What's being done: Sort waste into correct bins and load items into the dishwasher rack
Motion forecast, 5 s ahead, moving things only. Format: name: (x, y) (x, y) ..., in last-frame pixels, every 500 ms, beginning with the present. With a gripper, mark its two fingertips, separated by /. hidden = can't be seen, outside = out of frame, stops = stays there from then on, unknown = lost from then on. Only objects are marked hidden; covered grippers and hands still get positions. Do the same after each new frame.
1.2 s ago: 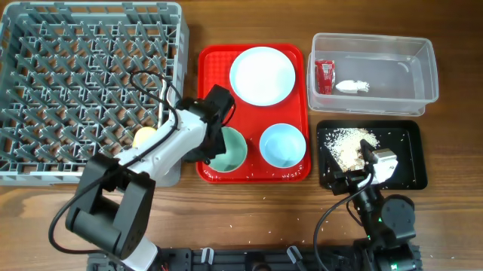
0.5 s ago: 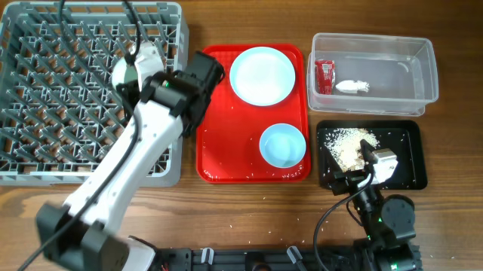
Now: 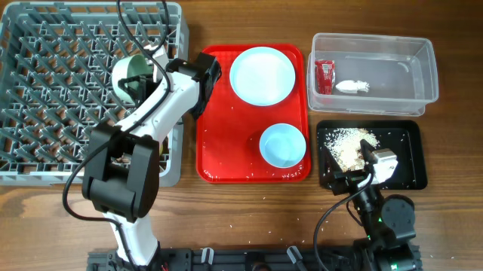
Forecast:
green bowl: (131, 78) hidden hidden hidden (155, 97) (157, 99) (159, 105) stops
light blue bowl: (282, 145) (282, 145) (282, 145) (281, 146) (281, 147) hidden (104, 88) (117, 92) hidden hidden (134, 104)
light blue plate: (262, 76) (262, 76) (262, 76) (262, 76) (262, 76) (262, 76) (262, 76) (262, 76) (262, 76) (261, 85) (260, 96)
robot's left gripper: (120, 85)/(120, 85) (130, 91)/(132, 91) (130, 92)/(166, 83) (262, 128)/(279, 129) (255, 145)/(256, 145) (98, 90)/(98, 90) (91, 95)/(91, 95) (86, 101)/(106, 99) (93, 110)/(132, 95) (210, 75)/(242, 71) (232, 112)/(234, 111)

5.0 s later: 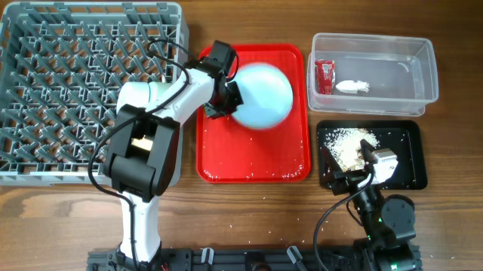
light blue plate: (260, 96) (143, 76) (70, 71) (63, 87) (73, 97) (75, 84) (75, 80) (85, 95) (86, 104) stops
robot's left gripper: (232, 112)/(234, 111) (112, 103)/(112, 103) (46, 101)/(46, 101) (44, 93)/(44, 93) (55, 102)/(56, 102) (51, 74)/(51, 74) (54, 55)/(54, 55) (61, 59)/(61, 59) (73, 40)/(99, 52) (123, 113)/(175, 124) (132, 137)/(176, 148)

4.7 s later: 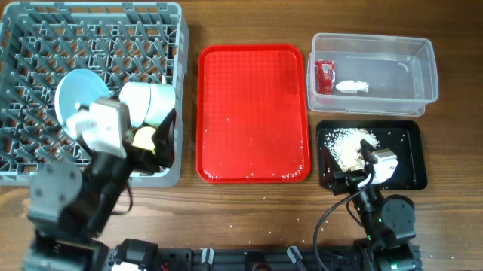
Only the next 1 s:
robot's left gripper: (120, 95)/(173, 109) (135, 140)/(175, 147) (136, 140)/(176, 147)

